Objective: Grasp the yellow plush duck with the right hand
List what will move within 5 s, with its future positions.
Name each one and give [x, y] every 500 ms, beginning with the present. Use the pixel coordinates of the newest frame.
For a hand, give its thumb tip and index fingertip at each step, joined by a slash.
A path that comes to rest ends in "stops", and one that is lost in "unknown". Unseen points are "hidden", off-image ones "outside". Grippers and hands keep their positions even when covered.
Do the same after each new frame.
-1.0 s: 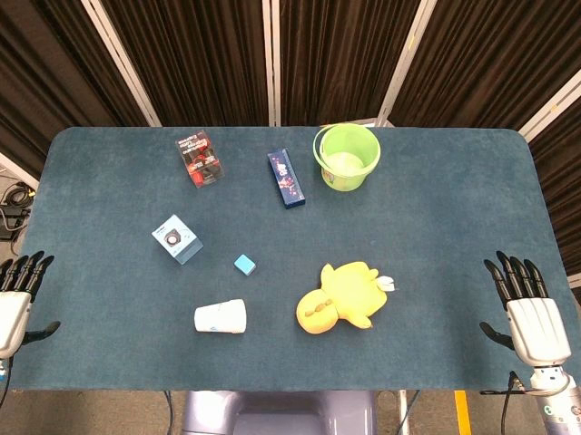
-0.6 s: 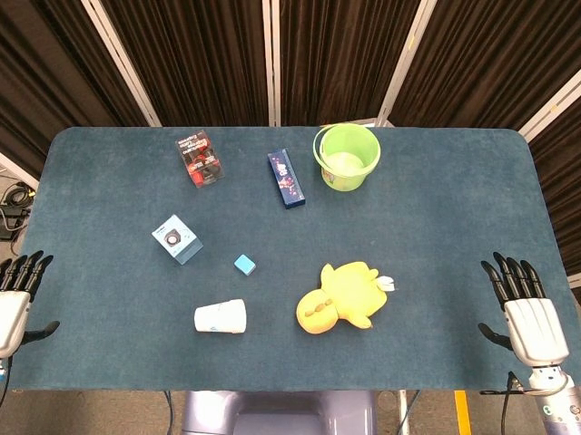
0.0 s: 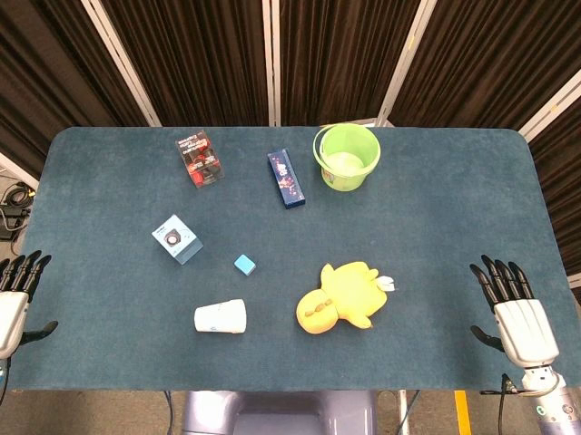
left robot hand: [57, 323]/[50, 256] [59, 322]/[54, 256] [56, 319]/[49, 253] [53, 321]/[47, 255] [46, 323]/[39, 257] [43, 325]/[36, 260] [43, 327]/[38, 262] stops
right robot hand: [471, 327]/[470, 266] [452, 304]/[431, 265] [372, 313]/[344, 280] [345, 316]/[315, 287] [338, 314]/[307, 285] [344, 308]/[320, 275] [352, 302]/[330, 268] [337, 317]/[311, 288] [334, 317]/[308, 287] [346, 302]/[322, 268] [347, 309]/[322, 276]

